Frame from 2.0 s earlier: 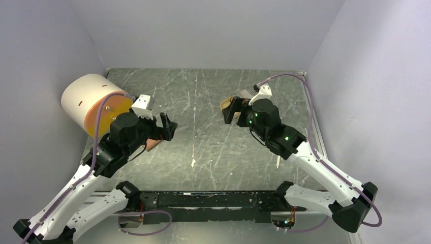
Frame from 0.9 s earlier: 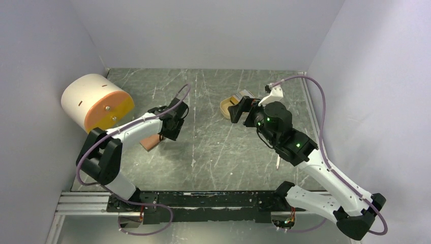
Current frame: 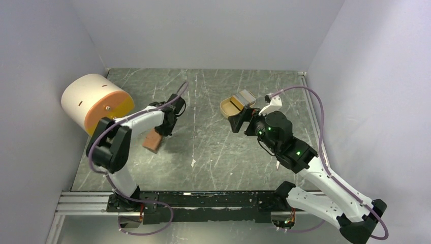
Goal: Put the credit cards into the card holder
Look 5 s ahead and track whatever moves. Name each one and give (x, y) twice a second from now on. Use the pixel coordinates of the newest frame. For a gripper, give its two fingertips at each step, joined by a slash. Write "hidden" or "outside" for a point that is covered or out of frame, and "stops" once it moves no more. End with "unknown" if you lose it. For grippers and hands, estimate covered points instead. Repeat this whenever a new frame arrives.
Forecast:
brown leather card holder: (153, 140) (196, 131) (197, 145) (197, 154) (196, 154) (196, 154) (198, 153) (200, 153) stops
robot's left gripper: (163, 135)/(163, 135) (195, 124)/(195, 124) (191, 144)/(198, 141) (182, 146)/(189, 144) (157, 125)/(166, 122) (150, 129)/(160, 126) (160, 138)/(168, 135) (168, 145)/(175, 142) (168, 145)/(175, 142) (178, 149)/(185, 146) (191, 148)/(193, 147)
robot's right gripper: (230, 116)/(249, 117) (226, 121)/(244, 122) (218, 130)/(232, 130) (210, 147)/(215, 148) (194, 149)/(199, 149) (197, 153)/(200, 152) (204, 149)/(204, 149) (199, 147)/(204, 146) (204, 146)/(204, 146) (206, 144)/(206, 144) (201, 143)/(201, 143)

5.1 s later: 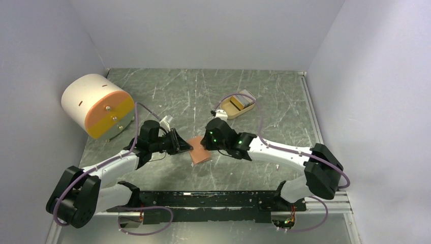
brown leather card holder: (199, 150) (211, 151) (206, 154) (207, 154) (207, 153) (210, 152) (215, 153) (220, 154) stops
robot's left gripper: (191, 148)/(192, 148) (186, 148)/(192, 145) (185, 148)/(192, 144) (191, 155)/(199, 152) (193, 156)/(200, 152) (196, 154)/(203, 151) (199, 153)/(205, 151) (204, 152)/(208, 150) (208, 154)/(211, 152) stops
robot's right gripper: (202, 142)/(202, 142) (209, 136)/(209, 136) (208, 137)/(208, 137) (223, 143)/(223, 143) (229, 143)/(229, 143) (234, 146)/(234, 146) (237, 148)/(237, 148) (238, 150)/(238, 150) stops

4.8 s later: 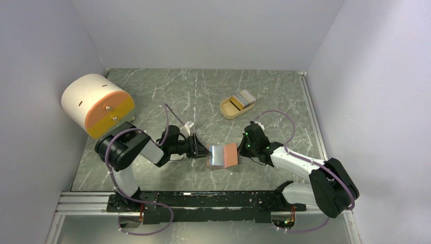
brown leather card holder: (222, 156) (220, 154) (218, 156) (215, 157) stops
robot's left gripper: (210, 155)/(212, 154) (208, 153)/(208, 153) (204, 155)/(204, 155) (202, 156)/(202, 156) (201, 156)/(201, 156) (200, 158)/(200, 158) (201, 156)/(205, 155) (204, 154)/(204, 154) (203, 154)/(203, 154) (201, 154)/(201, 154) (199, 155)/(201, 154)
robot's right gripper: (237, 151)/(237, 151) (235, 140)/(244, 143) (212, 148)/(223, 148) (205, 155)/(217, 154) (206, 156)/(218, 155) (221, 153)/(234, 152) (227, 156)/(238, 156) (218, 147)/(230, 147) (204, 155)/(217, 154) (210, 155)/(222, 154) (223, 159)/(233, 158)

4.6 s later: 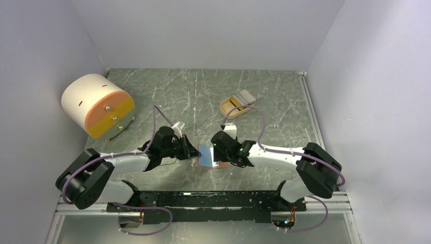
robot's right gripper: (215, 155)/(227, 155) (223, 159)/(233, 158) (221, 158)/(232, 157) (215, 135)/(228, 134) (228, 104)/(241, 101) (235, 99)/(248, 94) (236, 103)/(249, 96) (237, 103)/(248, 96) (239, 102)/(248, 97) (241, 100)/(247, 96) (241, 97)/(242, 97)

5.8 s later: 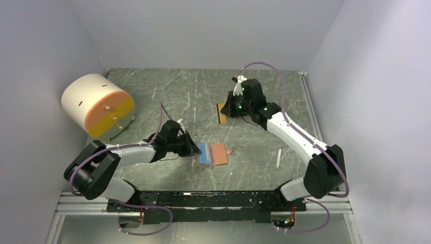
gold card with black stripe: (222, 113) (212, 131) (206, 146) (207, 152) (211, 153) stops
robot's right gripper: (221, 111)/(222, 111) (210, 135)/(210, 135) (204, 147)/(204, 147) (208, 147)/(208, 147) (213, 149)/(213, 149) stops

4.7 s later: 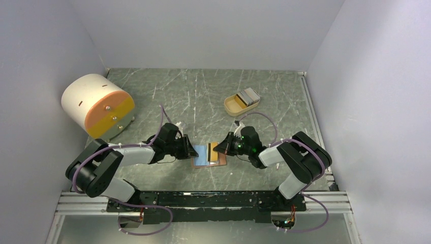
robot's right gripper: (214, 149)/(214, 149) (214, 147)/(215, 147) (214, 145)/(214, 145) (214, 149)/(214, 149) (213, 152)/(214, 152) (212, 151)/(212, 151) (212, 152)/(212, 152) (213, 152)/(213, 153) (210, 152)/(211, 152) (212, 150)/(217, 151) (206, 154)/(210, 154)

